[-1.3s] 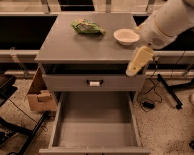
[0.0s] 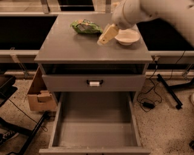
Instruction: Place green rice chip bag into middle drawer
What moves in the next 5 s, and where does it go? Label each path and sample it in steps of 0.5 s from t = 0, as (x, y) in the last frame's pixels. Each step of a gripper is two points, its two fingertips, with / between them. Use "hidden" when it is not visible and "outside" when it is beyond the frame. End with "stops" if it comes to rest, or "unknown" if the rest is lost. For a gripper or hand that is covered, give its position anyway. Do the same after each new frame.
green rice chip bag: (87, 27) (87, 27) (87, 27) (87, 27) (87, 27) (86, 26) (87, 23) (88, 18) (89, 13) (101, 4) (116, 5)
robot gripper: (99, 43)/(113, 5) (95, 43)/(109, 9) (91, 41)/(105, 11) (87, 40)/(101, 12) (86, 35)/(95, 17) (87, 30)/(90, 22) (89, 26)/(92, 18) (91, 20)/(93, 12) (92, 14)/(95, 5) outside outside

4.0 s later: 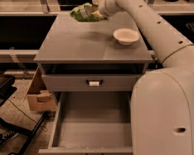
green rice chip bag: (89, 13) (101, 4) (116, 5) (131, 17) (142, 41) (133, 61) (114, 89) (97, 116) (92, 126) (95, 118) (96, 115)
robot gripper: (92, 14)/(95, 5) outside outside (134, 12)/(141, 8) (146, 38)/(156, 30) (138, 61)/(148, 55) (119, 90)/(127, 85) (101, 117)/(107, 113) (96, 127)/(102, 125) (99, 119)/(103, 116) (100, 115)/(103, 112)

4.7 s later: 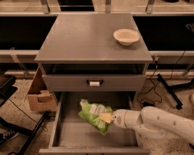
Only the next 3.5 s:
green rice chip bag: (95, 116) (97, 115) (98, 114) (99, 115) (102, 120) (105, 124) (105, 126) (105, 126)
robot gripper: (100, 116)/(103, 113) (101, 114)/(104, 112) (101, 112)/(104, 110) (102, 111)/(104, 109) (101, 111)/(104, 108) (101, 110)/(103, 107) (112, 105)/(114, 102) (123, 100)/(126, 97)

